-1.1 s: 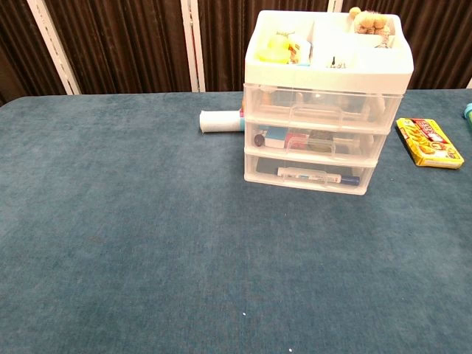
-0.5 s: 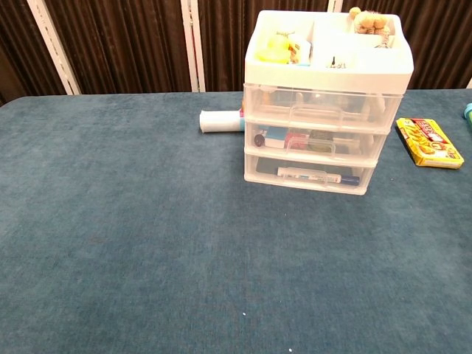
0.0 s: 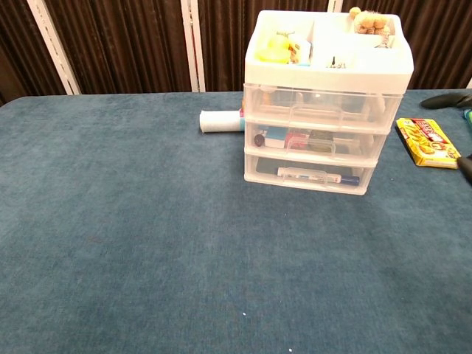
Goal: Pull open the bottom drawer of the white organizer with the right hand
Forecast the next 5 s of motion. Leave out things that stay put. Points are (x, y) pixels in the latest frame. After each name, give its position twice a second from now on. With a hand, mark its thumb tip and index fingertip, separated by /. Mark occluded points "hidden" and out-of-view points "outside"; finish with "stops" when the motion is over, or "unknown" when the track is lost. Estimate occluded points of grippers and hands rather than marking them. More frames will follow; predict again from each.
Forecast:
clear plastic drawer: (322, 100) (322, 100) (322, 100) (322, 100) (322, 100) (322, 100) (320, 101) (316, 107) (316, 112) stops
right robot hand: (459, 160)/(420, 104) (349, 165)/(325, 135) (302, 143)/(294, 119) (310, 132)/(301, 116) (298, 131)/(298, 114) (300, 129)/(295, 118) (291, 129)/(287, 120) (286, 139)/(282, 128) (301, 150)/(289, 134) (329, 157)/(299, 135) (358, 111)/(330, 84)

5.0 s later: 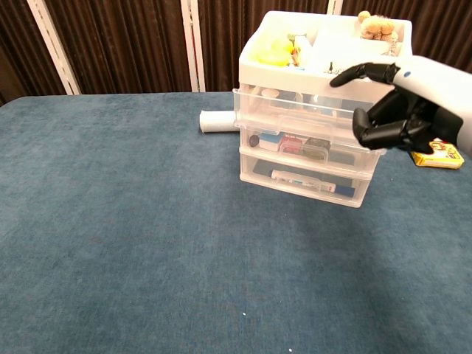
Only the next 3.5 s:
clear plastic drawer: (316, 112) (316, 112) (316, 115) (315, 128) (315, 138) (316, 141) stops
right robot hand: (358, 111)/(330, 84) (361, 122)/(334, 99) (360, 129)/(333, 123) (360, 140)/(334, 146) (364, 156)/(338, 147) (372, 175)/(356, 97) (439, 137)/(416, 46) outside

